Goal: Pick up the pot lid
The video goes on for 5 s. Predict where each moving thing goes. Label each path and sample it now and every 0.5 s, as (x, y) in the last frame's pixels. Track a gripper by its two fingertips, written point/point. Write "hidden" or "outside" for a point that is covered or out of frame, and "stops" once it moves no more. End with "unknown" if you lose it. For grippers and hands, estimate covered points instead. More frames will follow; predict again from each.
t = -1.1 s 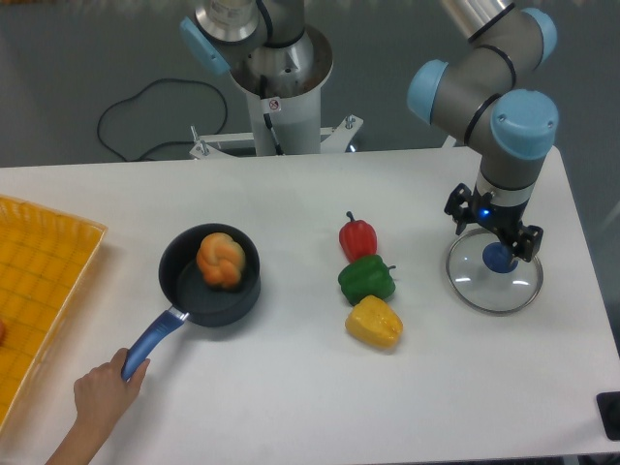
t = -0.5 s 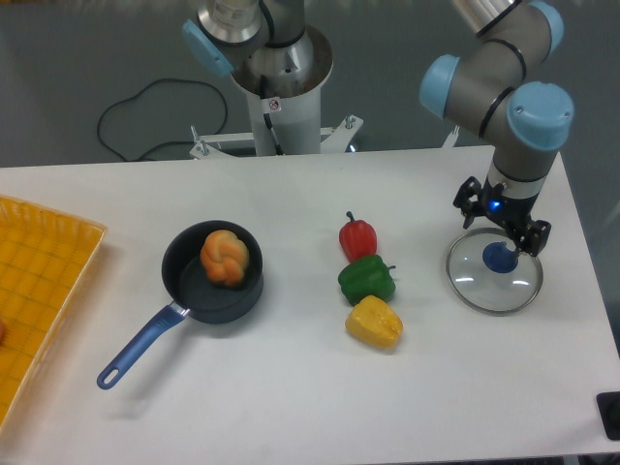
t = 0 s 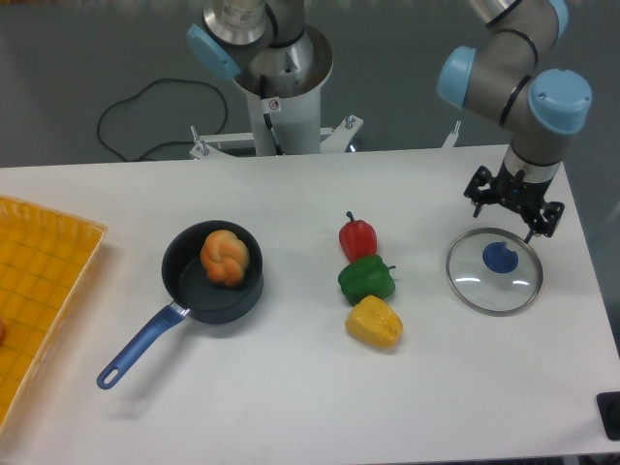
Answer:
glass pot lid with blue knob: (494, 271) (494, 271) (494, 271) (494, 271) (494, 271) (495, 272) (495, 272) (495, 272) (494, 271) (495, 267) (495, 252)
gripper: (524, 237)/(479, 212) (532, 243)/(482, 226) (533, 259)/(483, 242) (534, 266)/(485, 248) (533, 266)/(484, 249) (534, 269)/(485, 251) (529, 271)/(481, 253) (518, 271)/(479, 255) (515, 270)/(480, 256) (512, 265)/(486, 255) (511, 251)/(486, 241)

